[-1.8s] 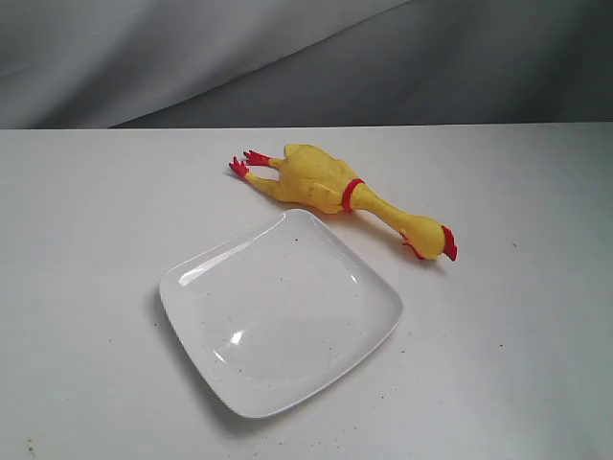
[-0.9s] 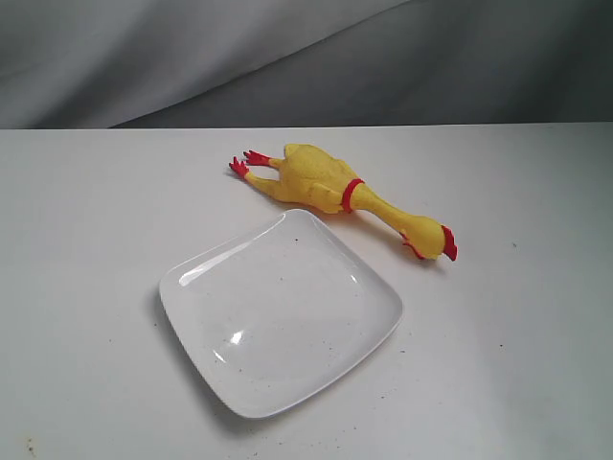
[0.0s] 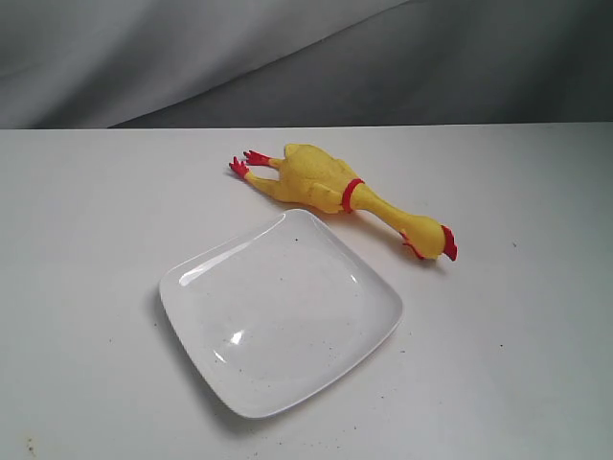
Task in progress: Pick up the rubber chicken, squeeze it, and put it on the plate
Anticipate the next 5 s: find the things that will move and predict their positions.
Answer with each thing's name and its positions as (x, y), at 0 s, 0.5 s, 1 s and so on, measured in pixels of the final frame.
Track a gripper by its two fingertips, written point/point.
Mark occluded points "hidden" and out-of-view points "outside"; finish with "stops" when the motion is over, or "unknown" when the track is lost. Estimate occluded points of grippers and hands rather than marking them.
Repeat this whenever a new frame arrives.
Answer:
yellow rubber chicken: (339, 193) (339, 193) (339, 193) (339, 193) (338, 187) (326, 107) (330, 184) (307, 219) (291, 242) (294, 240) (305, 229)
robot's left gripper: outside outside outside outside outside outside outside outside outside outside (139, 136)/(163, 283)
robot's right gripper: outside outside (435, 121)/(436, 120) (387, 232)/(417, 205) (379, 223)/(388, 215) (376, 143)/(382, 137) (426, 203)/(431, 192) (405, 300)/(409, 286) (394, 277)/(399, 264) (391, 277)/(397, 266) (391, 284)/(397, 274)

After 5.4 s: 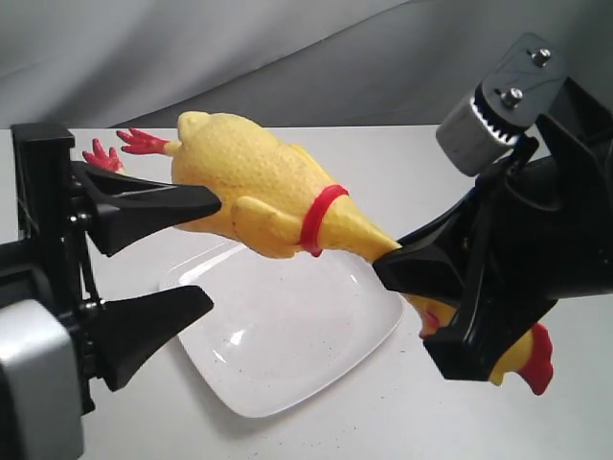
yellow rubber chicken: (308, 222) (314, 240) (330, 248) (330, 247) (327, 246) (323, 245) (321, 244) (318, 241) (310, 228) (315, 234) (314, 233)
robot's left gripper: (215, 197)/(210, 293) (214, 151)/(212, 246) (245, 192)/(236, 251) (244, 194)/(235, 247) (238, 169)/(240, 223) (241, 141)/(255, 266) (256, 181)/(262, 247) (258, 186)/(262, 244) (262, 161)/(274, 286) (255, 180)/(262, 247) (254, 185)/(260, 238)
robot's right gripper: (382, 274)/(389, 265) (379, 287)/(385, 278) (376, 292)/(383, 283) (376, 293)/(383, 283) (373, 275)/(379, 266) (375, 287)/(381, 278) (375, 289)/(382, 280) (374, 282)/(381, 273) (373, 273)/(380, 265) stops

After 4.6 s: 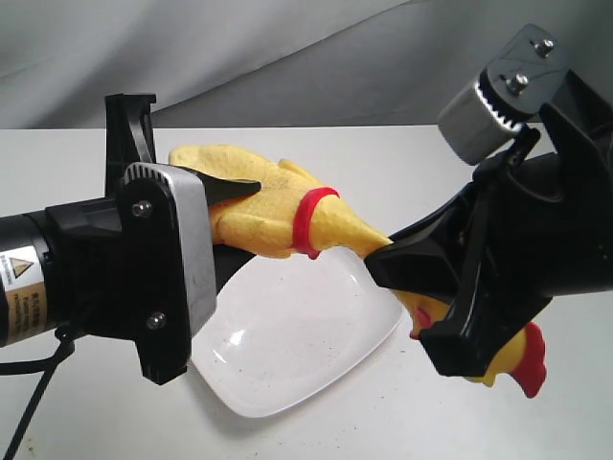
yellow rubber chicken: (316, 236) (313, 233) (311, 231) (311, 231) (313, 233) (316, 237) (311, 232) (311, 171) (301, 242) (298, 284) (298, 290)
robot's left gripper: (254, 182)/(260, 241) (252, 172)/(260, 248) (241, 163)/(252, 240) (248, 178)/(256, 235) (250, 176)/(259, 243) (251, 182)/(259, 237) (236, 144)/(260, 261) outside/(23, 53) outside stops
robot's right gripper: (372, 270)/(379, 262) (372, 271)/(379, 262) (373, 275)/(380, 266) (373, 275)/(380, 266) (373, 275)/(380, 266) (373, 275)/(380, 266) (373, 274)/(380, 266) (353, 210)/(360, 204) (334, 265)/(340, 260) (332, 326)/(352, 308) (364, 200)/(365, 199)

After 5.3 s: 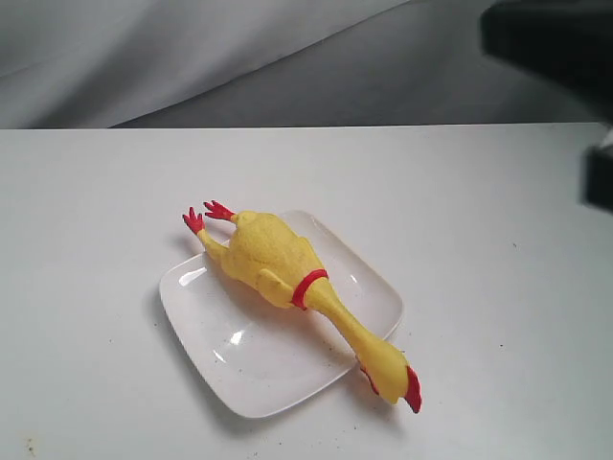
robot's right gripper: (496, 21)/(496, 21) outside outside outside outside outside stops

